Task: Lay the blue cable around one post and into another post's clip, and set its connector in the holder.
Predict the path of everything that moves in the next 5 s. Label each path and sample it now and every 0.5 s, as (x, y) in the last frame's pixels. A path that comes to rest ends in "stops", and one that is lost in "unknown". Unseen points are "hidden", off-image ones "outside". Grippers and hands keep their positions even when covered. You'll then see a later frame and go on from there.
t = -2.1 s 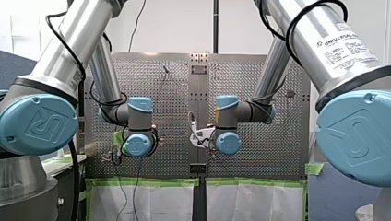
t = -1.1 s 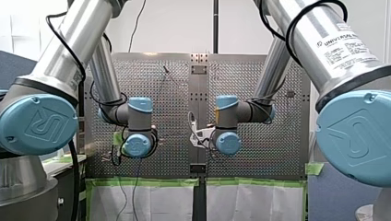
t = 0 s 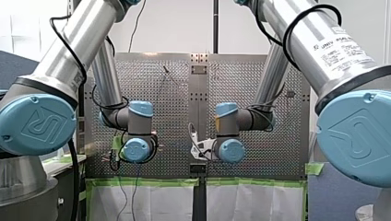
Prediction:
blue cable: (139, 172) (137, 172) (147, 167) (153, 161) (155, 152) (153, 147) (152, 141) (150, 136) (156, 137) (151, 141) (159, 145)
robot's left gripper: (154, 141) (154, 141) (160, 135) (162, 120) (162, 97) (158, 70) (151, 57) (150, 51) (148, 56) (150, 73) (151, 80)
robot's right gripper: (212, 146) (214, 151) (208, 134) (207, 108) (207, 76) (210, 44) (204, 47) (203, 41) (203, 43) (210, 55) (217, 78)

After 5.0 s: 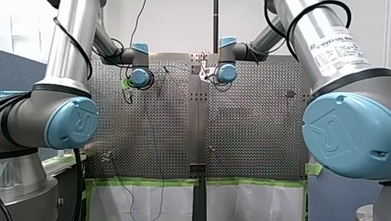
blue cable: (159, 145) (162, 142) (164, 138) (168, 136) (172, 133) (176, 131) (175, 130) (175, 129) (175, 130) (172, 134) (170, 135)
robot's left gripper: (151, 80) (153, 85) (155, 85) stops
robot's right gripper: (217, 78) (222, 90) (233, 104) (247, 134) (247, 159) (249, 164) (247, 152) (262, 165) (274, 173) (272, 191) (266, 194)

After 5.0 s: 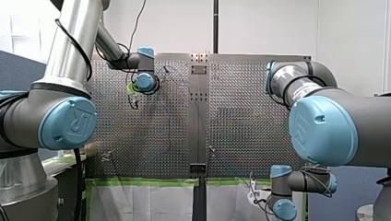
blue cable: (170, 135) (171, 134) (172, 133) (174, 132) (180, 132) (184, 133) stops
robot's right gripper: (266, 194) (261, 177) (263, 162) (274, 167) (290, 174) (294, 189) (293, 198) (282, 195) (278, 179) (275, 173) (269, 168)

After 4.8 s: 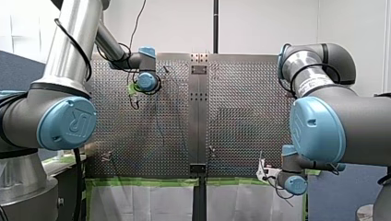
robot's left gripper: (158, 85) (158, 85) (160, 86) (157, 87) (156, 88) (155, 87) (153, 82) (151, 83) (152, 83) (144, 87) (147, 80)

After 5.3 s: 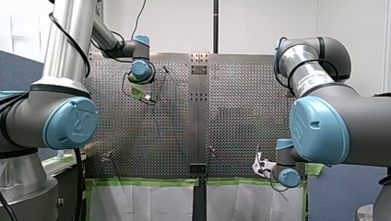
robot's left gripper: (150, 79) (148, 81) (148, 81) (145, 81) (146, 80) (151, 79) (157, 79) (161, 80) (159, 76) (156, 80) (153, 79)
robot's right gripper: (267, 166) (267, 166) (267, 166) (265, 167) (261, 167) (261, 166) (260, 167) stops

